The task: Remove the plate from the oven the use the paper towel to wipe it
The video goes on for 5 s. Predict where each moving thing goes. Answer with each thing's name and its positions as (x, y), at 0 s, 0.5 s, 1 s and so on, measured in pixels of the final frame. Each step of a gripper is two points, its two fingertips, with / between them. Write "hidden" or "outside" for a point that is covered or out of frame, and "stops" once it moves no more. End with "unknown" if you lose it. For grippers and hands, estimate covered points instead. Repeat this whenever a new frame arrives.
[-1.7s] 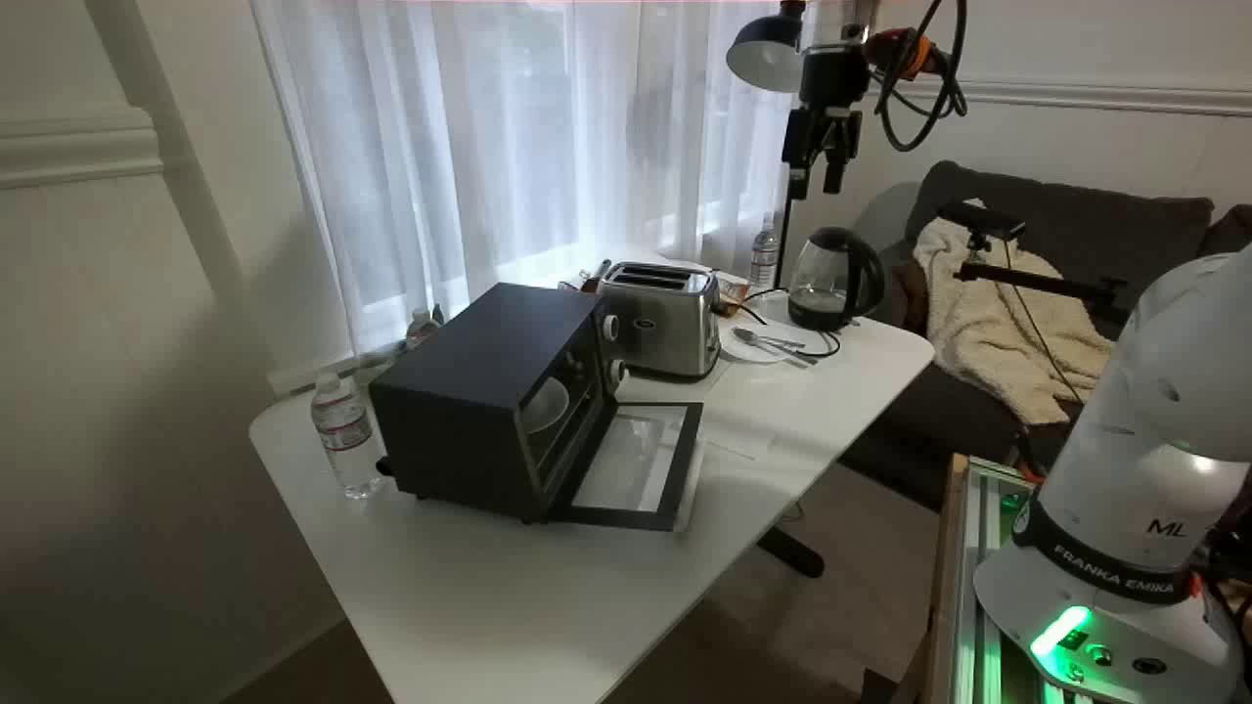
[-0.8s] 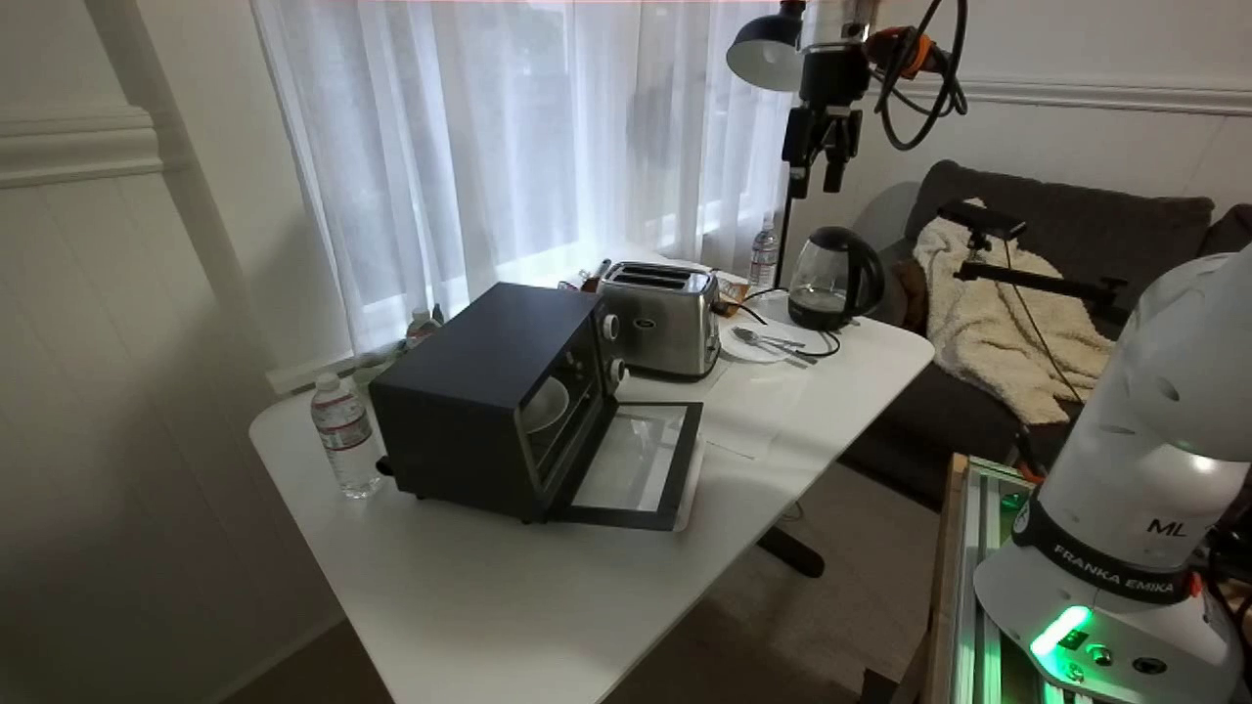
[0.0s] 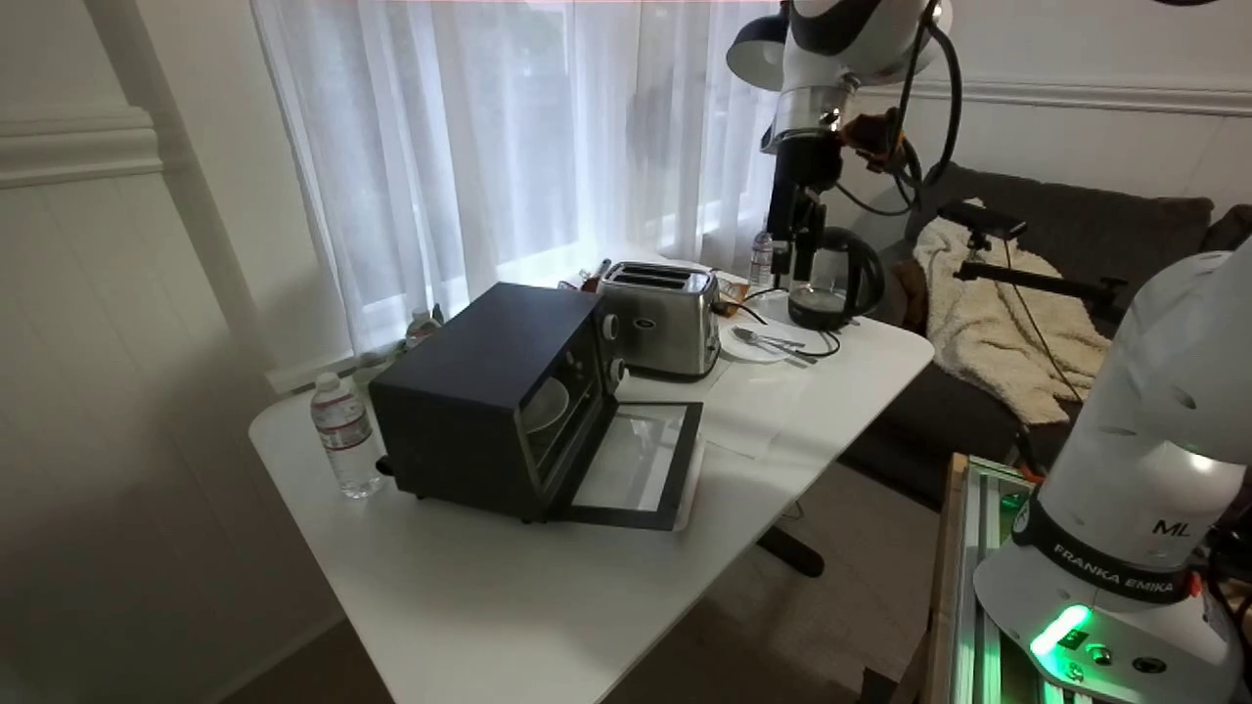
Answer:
gripper: (803, 280)/(782, 276) (755, 325)/(739, 305) (706, 357)/(691, 333) (700, 370)/(685, 347) (674, 378)/(656, 349) (641, 392)/(619, 357) (608, 404)/(591, 373) (580, 397)/(575, 386) (577, 402)/(570, 390) (569, 404)/(562, 394) (566, 404)/(558, 392)

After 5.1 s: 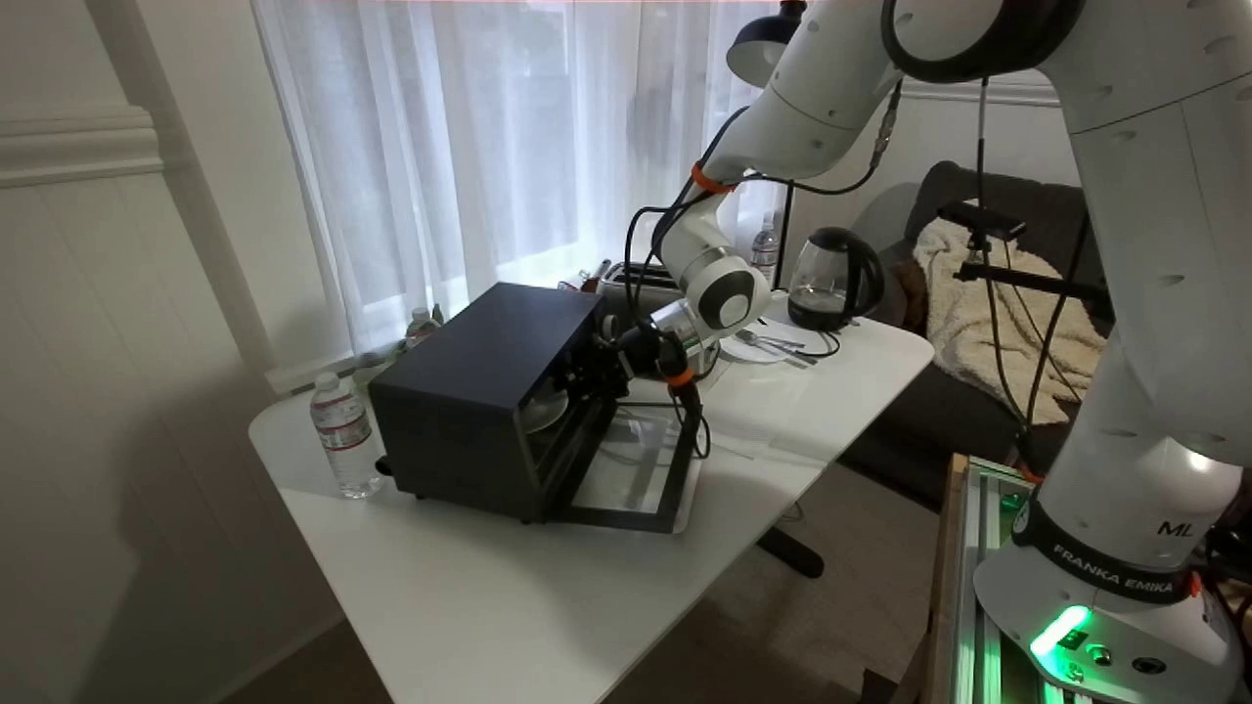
white plate: (518, 405) (518, 405) (511, 407) (516, 405) (540, 402) (569, 399) (617, 397) (672, 390) (669, 344) (572, 269) (533, 278)
gripper: (565, 404)/(557, 392) (558, 402)/(556, 400) (548, 398)/(547, 397) (551, 395)/(551, 393) (575, 392)/(574, 390) (604, 385)/(604, 384) (649, 380)/(648, 378) (696, 371)/(695, 369) (694, 330)/(694, 328) (617, 269)/(617, 267) (565, 270)/(564, 267)

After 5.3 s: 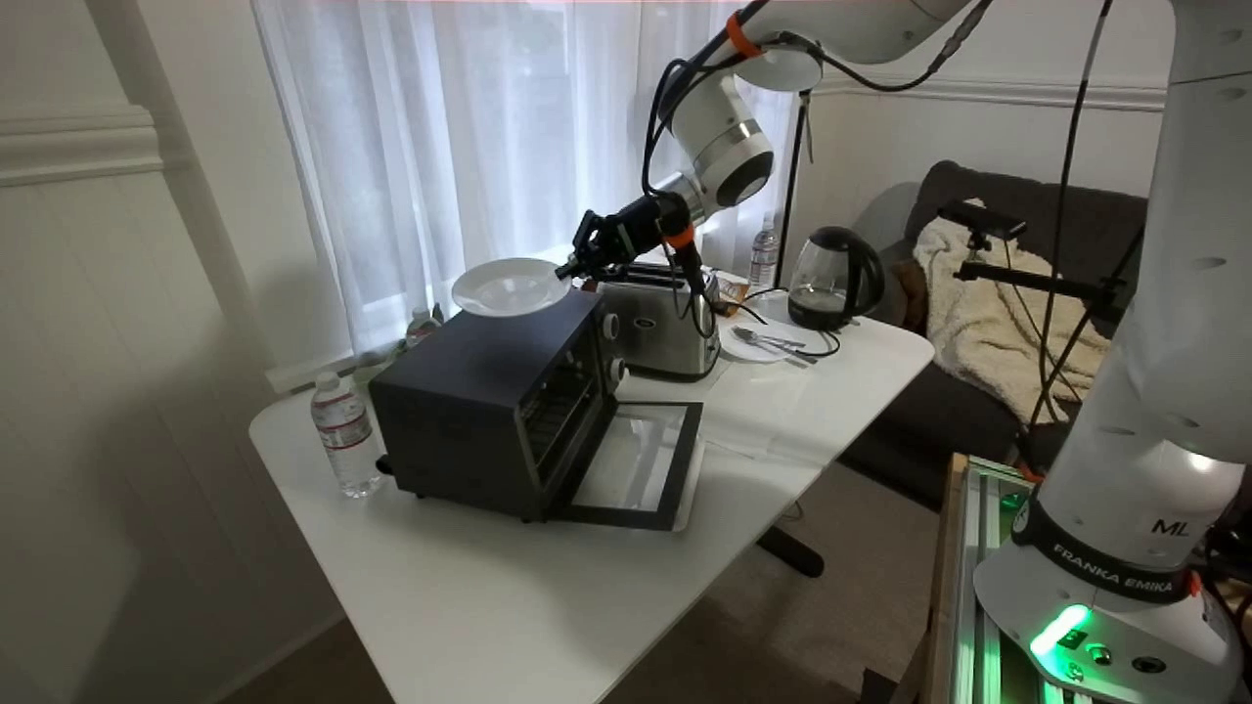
gripper: (562, 283)/(560, 281) (559, 300)/(558, 298) (556, 307)/(550, 299) (563, 306)/(542, 277) (607, 301)/(575, 273) (689, 312)/(658, 306) (744, 318)/(715, 327) (776, 342)/(747, 354) (767, 360)/(739, 372) (758, 381)/(730, 394) (754, 403)/(736, 410)

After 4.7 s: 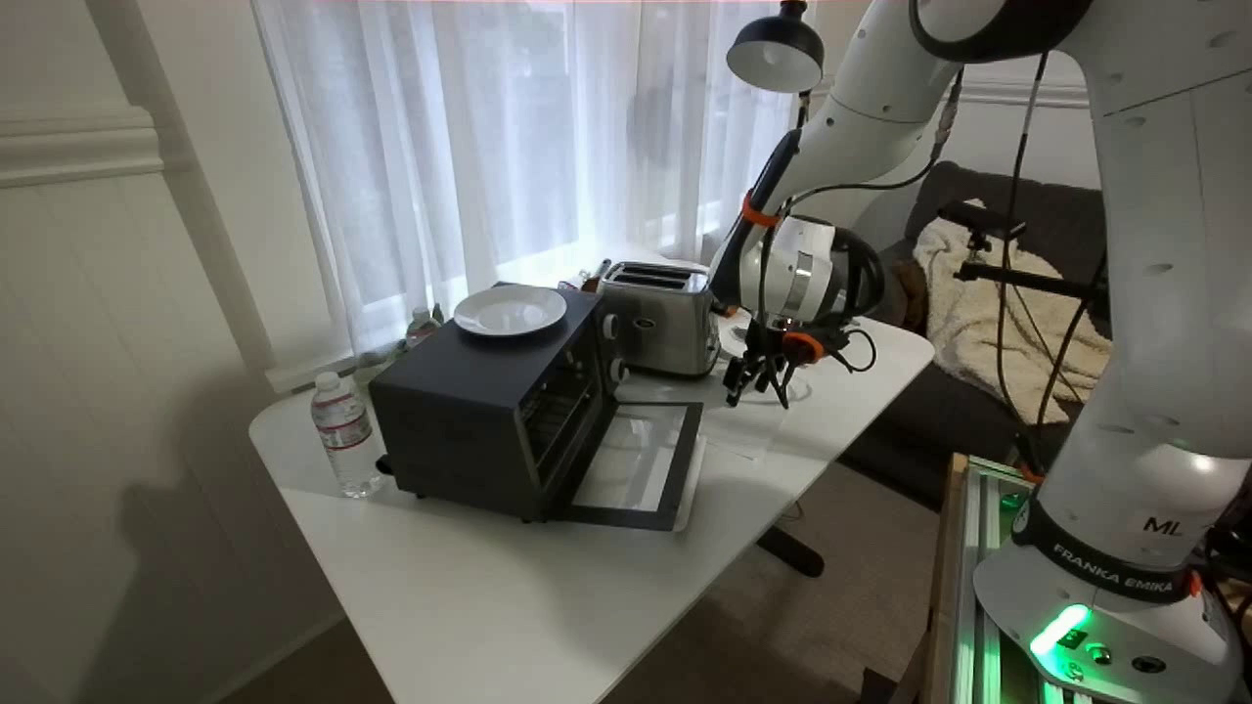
white paper towel: (749, 407) (749, 408) (745, 407) (740, 404) (726, 368) (671, 296) (605, 229) (563, 260) (520, 291) (516, 305) (513, 312)
gripper: (759, 392)/(732, 404) (750, 404)/(738, 409) (736, 399)/(736, 399) (738, 392)/(738, 392) (725, 369)/(725, 369) (691, 269)/(691, 269) (588, 214)/(588, 214) (532, 243)/(532, 243) (516, 279)/(516, 279) (524, 305)/(524, 305) (523, 311)/(519, 313)

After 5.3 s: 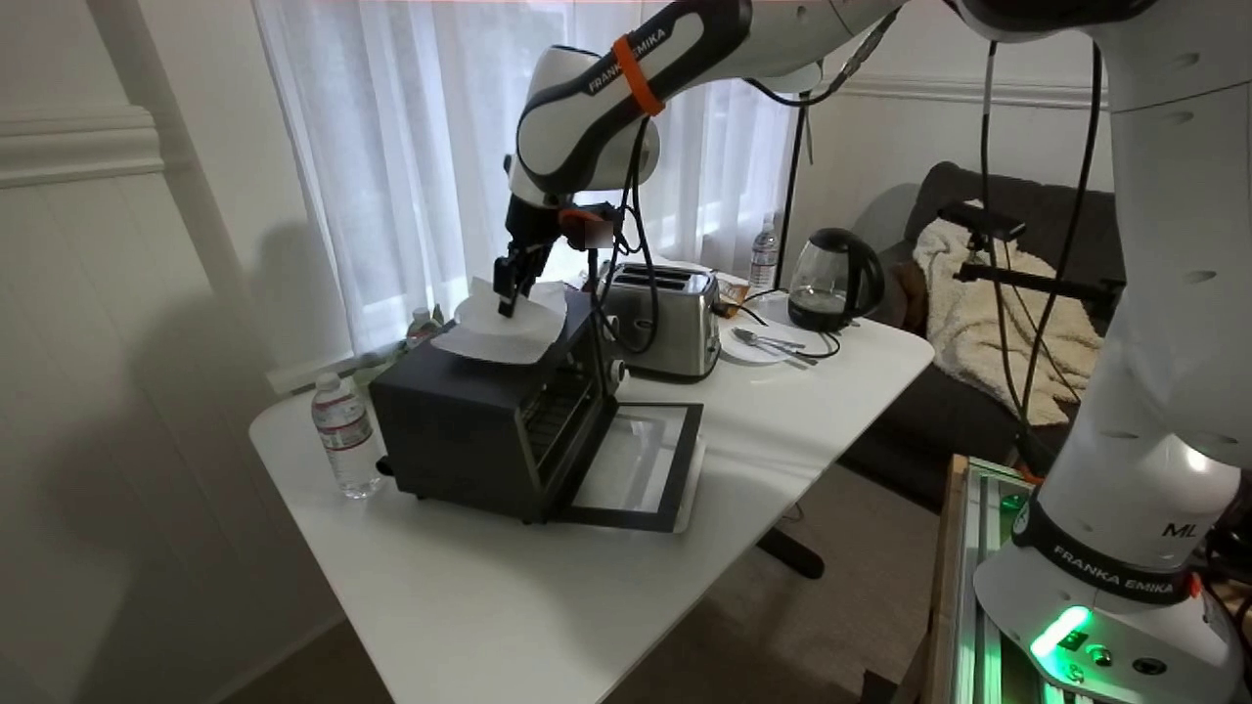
gripper: (519, 302)/(506, 313) (521, 295)/(509, 304) (527, 301)/(521, 306) (534, 299)/(514, 317) (536, 307)/(516, 325) (528, 311)/(520, 319) (529, 302)/(529, 302) (523, 298)/(522, 299) (500, 315)/(499, 316) (490, 326)/(490, 326) (525, 316)/(525, 316)

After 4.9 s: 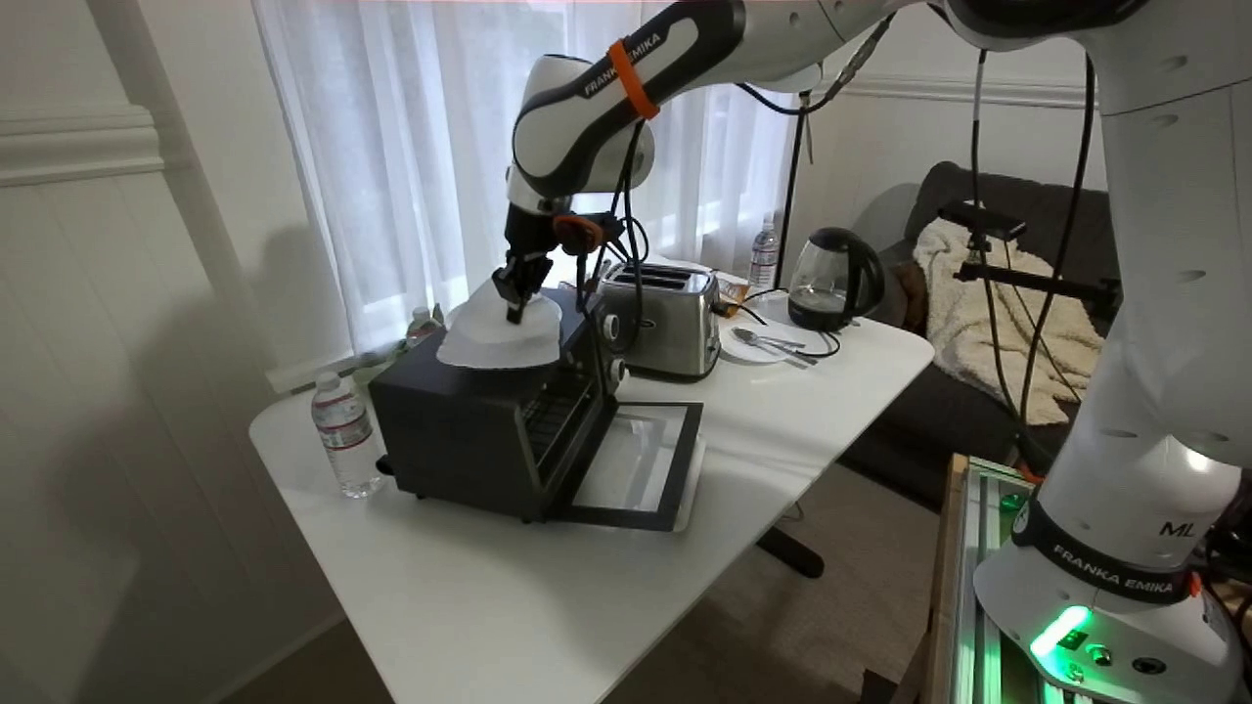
white paper towel: (501, 325) (515, 317) (493, 315) (465, 325) (462, 334) (494, 327) (513, 312) (507, 311) (505, 335) stops
gripper: (516, 320)/(516, 320) (535, 302)/(535, 302) (514, 306)/(513, 306) (483, 318)/(482, 319) (483, 327)/(482, 327) (522, 317)/(522, 318) (538, 302)/(537, 302) (533, 284)/(532, 285) (555, 261)/(533, 267) (602, 255)/(564, 266) (691, 250)/(653, 259)

